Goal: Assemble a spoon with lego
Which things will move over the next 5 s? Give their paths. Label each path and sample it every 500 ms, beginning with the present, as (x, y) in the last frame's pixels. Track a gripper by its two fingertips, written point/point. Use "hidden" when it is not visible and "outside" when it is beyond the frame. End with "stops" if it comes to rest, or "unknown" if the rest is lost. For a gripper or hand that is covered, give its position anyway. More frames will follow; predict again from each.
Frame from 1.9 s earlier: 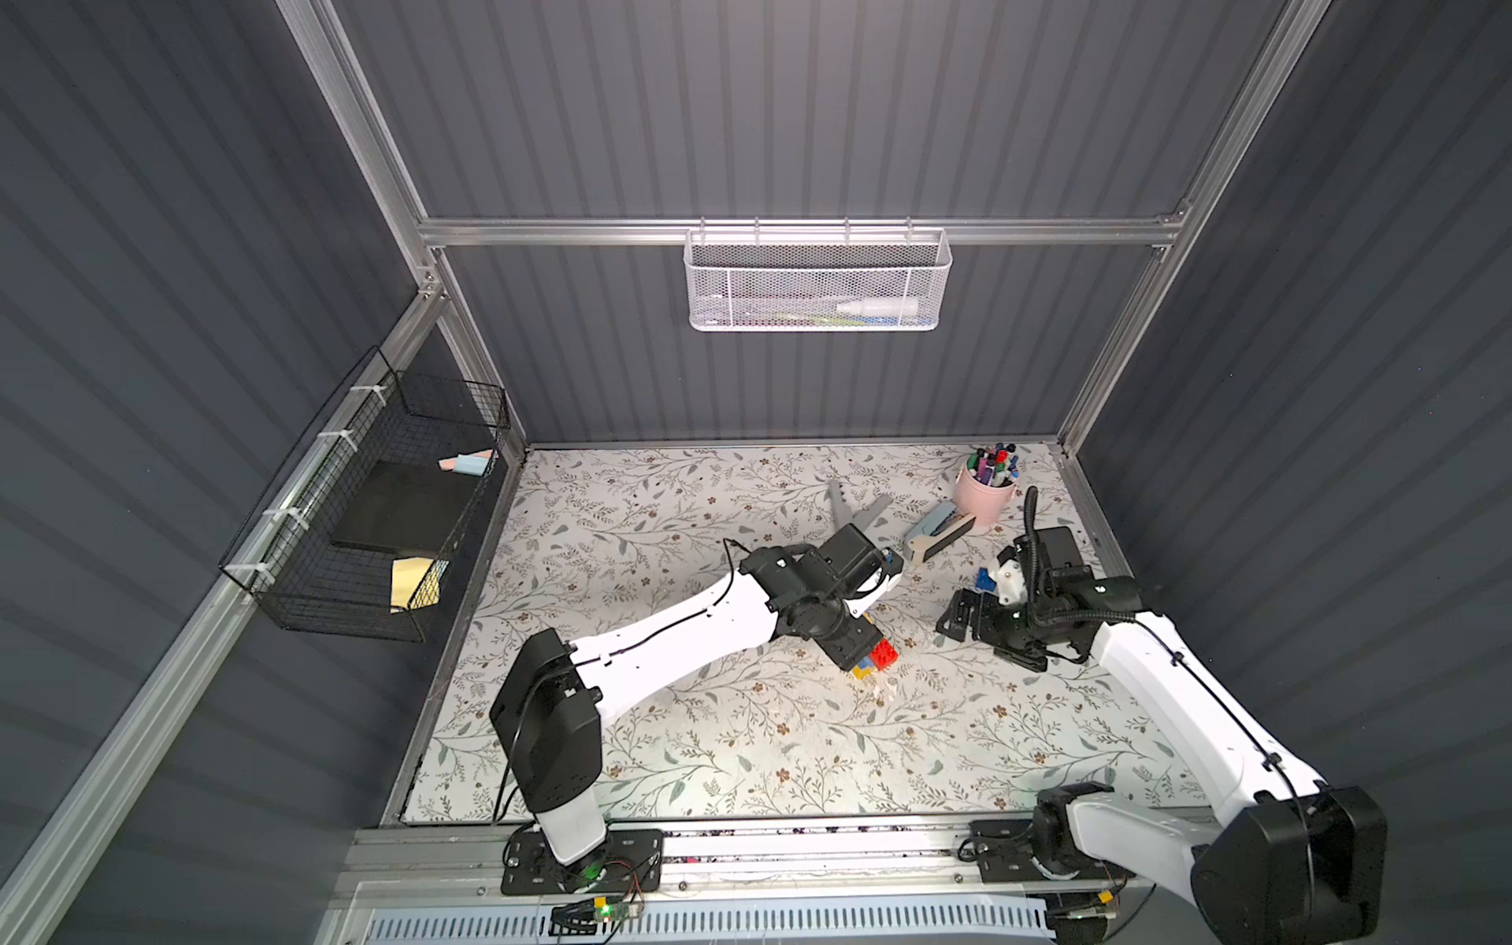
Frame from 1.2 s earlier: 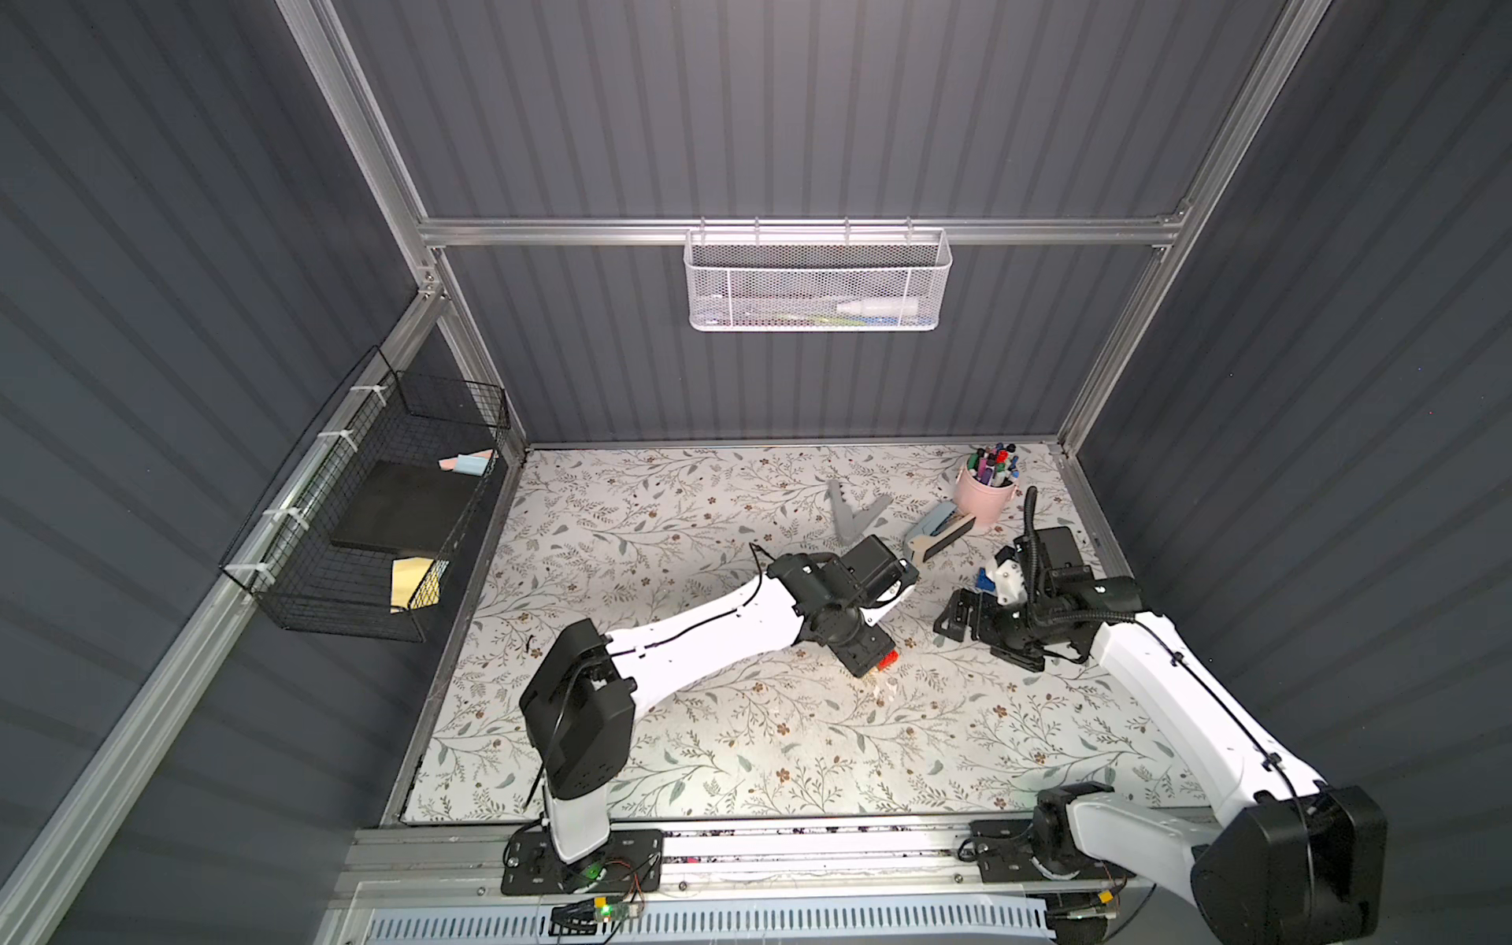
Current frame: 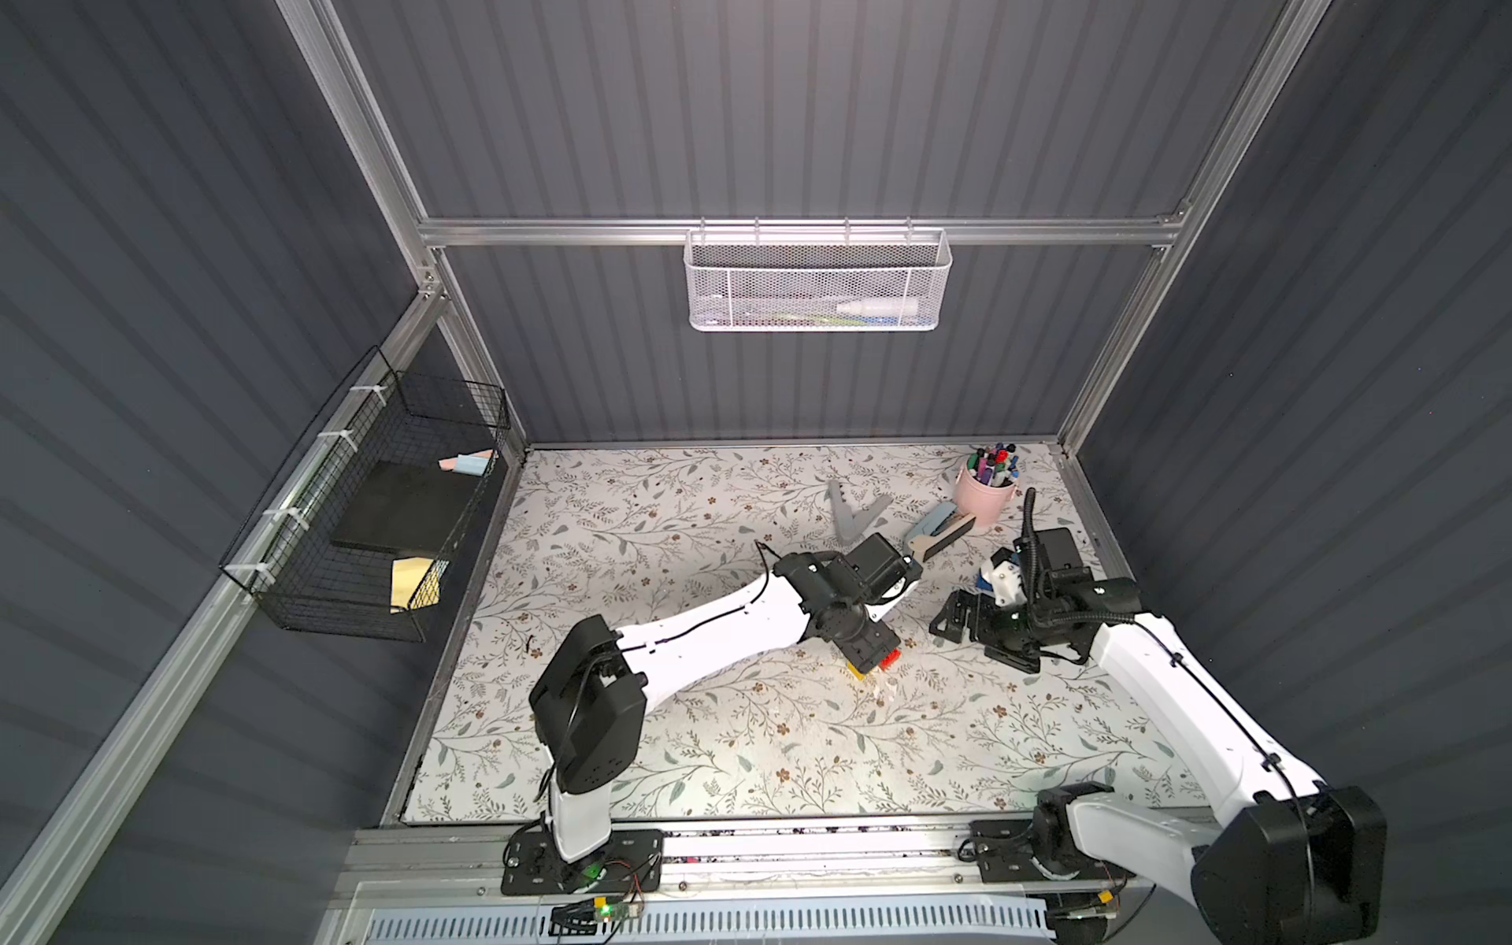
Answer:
robot's left gripper: (850, 615)/(882, 652) (847, 611)/(884, 654) (843, 603)/(886, 652) (783, 548)/(843, 582) (713, 621)/(775, 629) (702, 624)/(763, 622) stops
robot's right gripper: (930, 628)/(982, 651) (930, 628)/(982, 651) (928, 629)/(979, 651) (909, 607)/(958, 617) (849, 628)/(894, 608) (855, 647)/(891, 619) (856, 642)/(885, 618) (859, 636)/(879, 620) stops

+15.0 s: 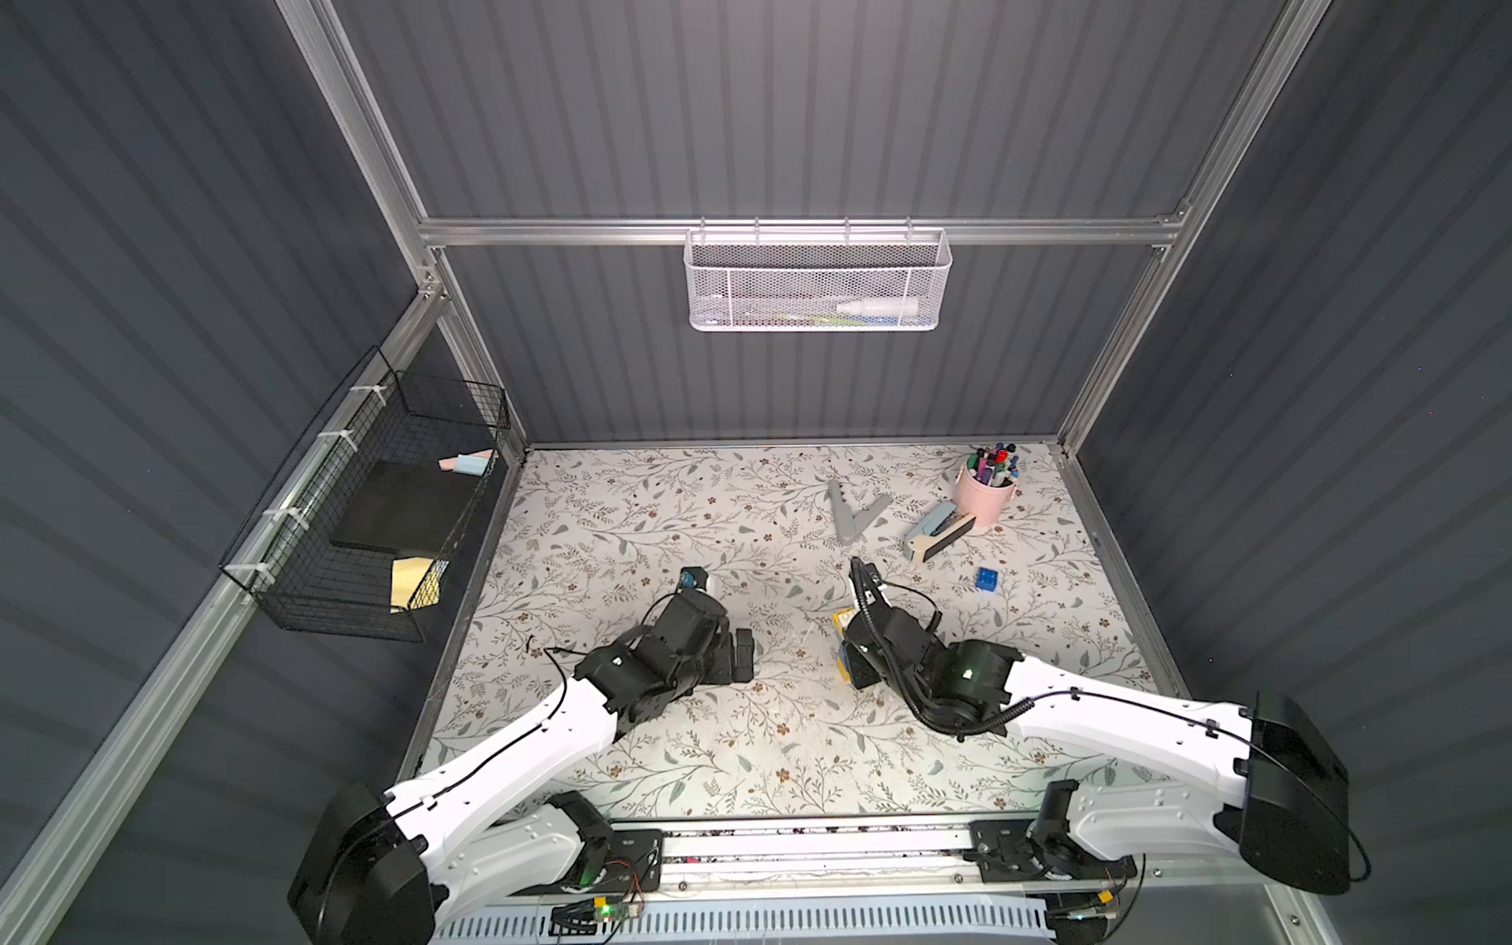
robot's right gripper: (845, 633)/(864, 625) (853, 637)/(872, 628) (845, 633)/(864, 624) (840, 631)/(860, 624) (834, 631)/(854, 625) (831, 631)/(850, 624) (830, 631)/(849, 624) (833, 646)/(861, 632) (835, 626)/(883, 607) (981, 591)/(1027, 610) (975, 569)/(1007, 582)

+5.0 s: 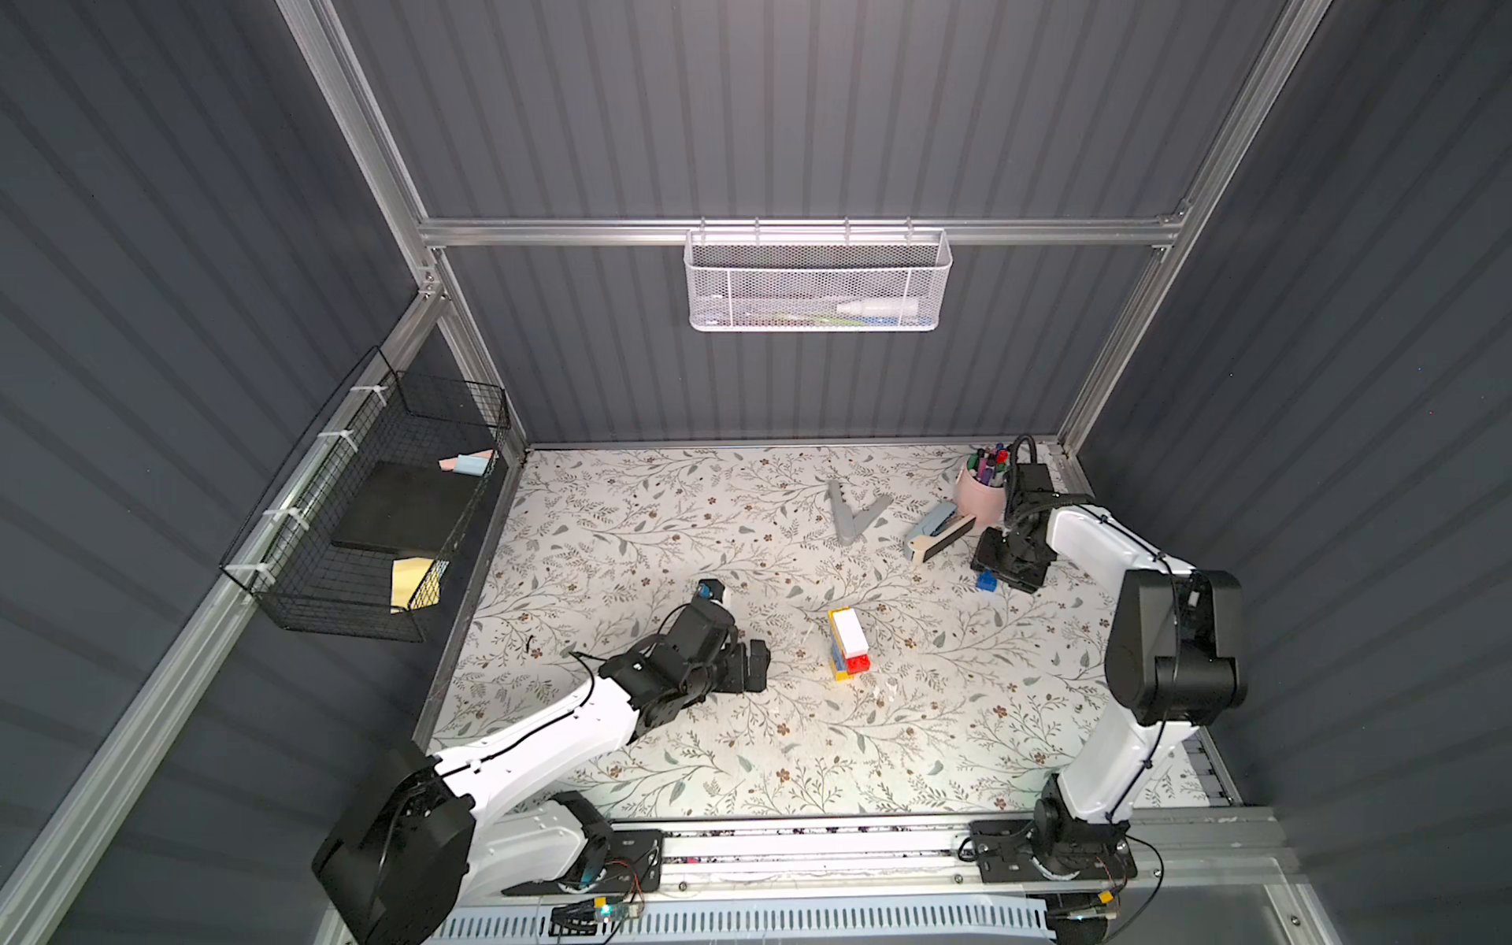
small blue lego brick: (985, 579) (985, 579) (985, 579) (985, 579) (893, 576) (852, 617) (848, 628) hidden hidden hidden (850, 628)
robot's right gripper: (975, 569)/(1007, 582) (972, 570)/(1002, 581) (974, 577)/(997, 584) (975, 577)/(992, 582) (890, 577)/(908, 577) (846, 628)/(864, 622) (837, 628)/(857, 622) stops

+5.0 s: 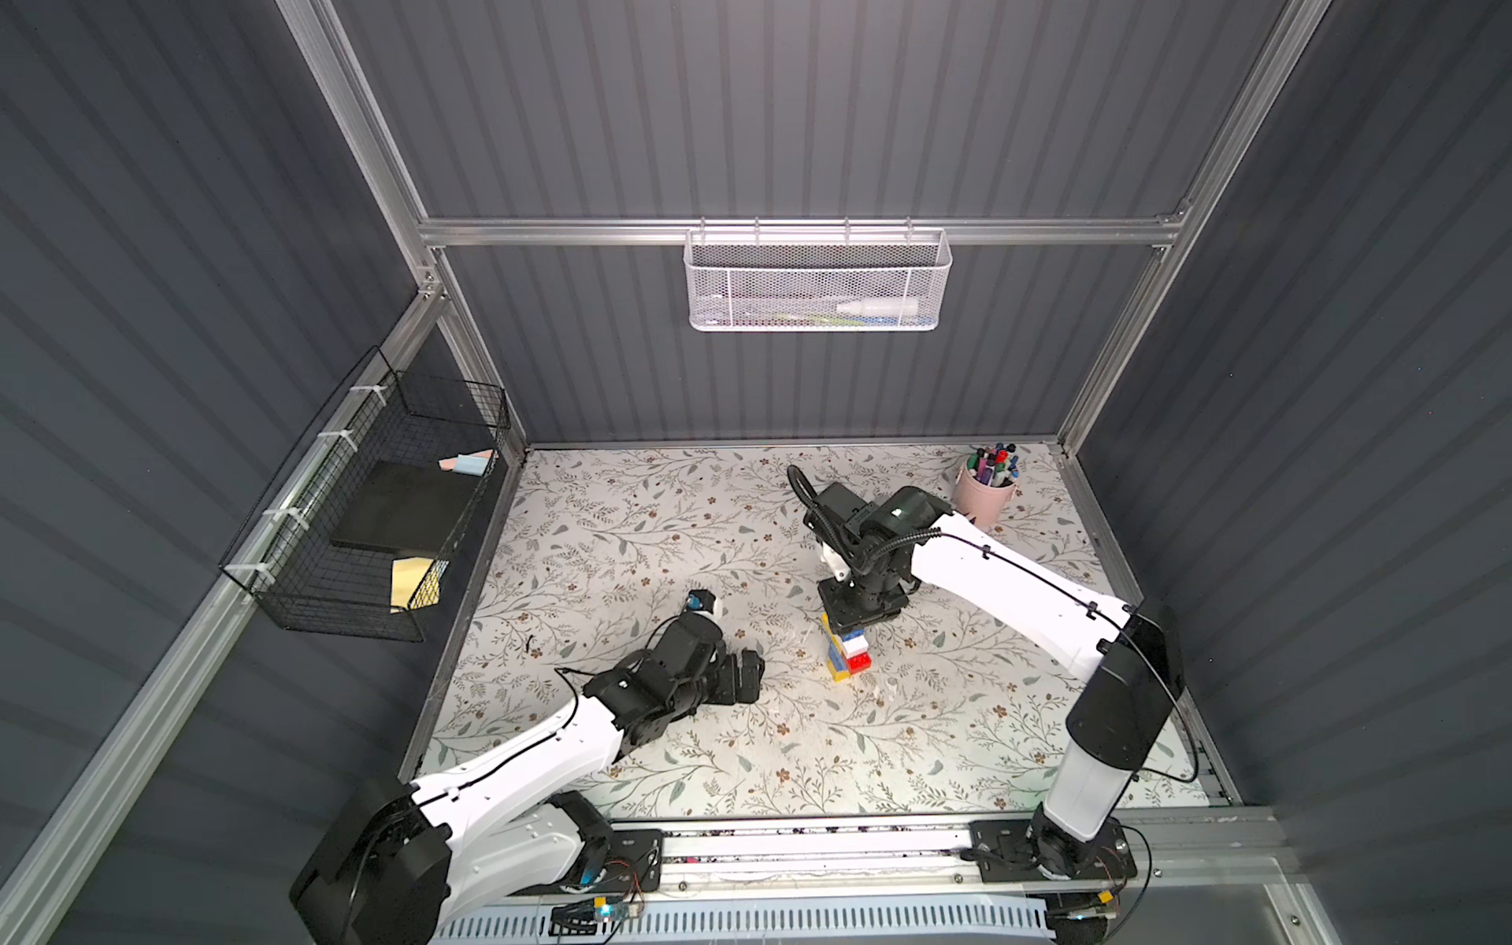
multicolour lego assembly: (846, 647) (846, 647) (846, 647) (846, 647) (846, 647) (846, 647) (821, 650) stops
robot's left gripper: (707, 664)/(763, 666) (707, 664)/(763, 666) (707, 664)/(763, 666) (703, 666)/(759, 668) (700, 668)/(757, 670) (702, 651)/(759, 652) (699, 634)/(759, 636) (699, 631)/(759, 634) (700, 625)/(760, 627) (595, 577)/(655, 558) (573, 596)/(630, 584)
robot's right gripper: (830, 631)/(858, 622) (823, 621)/(856, 610) (821, 636)/(861, 622) (823, 641)/(853, 630) (833, 639)/(853, 632) (853, 631)/(871, 634) (839, 624)/(847, 636) (829, 634)/(840, 658) (854, 643)/(889, 676) (961, 589)/(1023, 602) (993, 580)/(1057, 590)

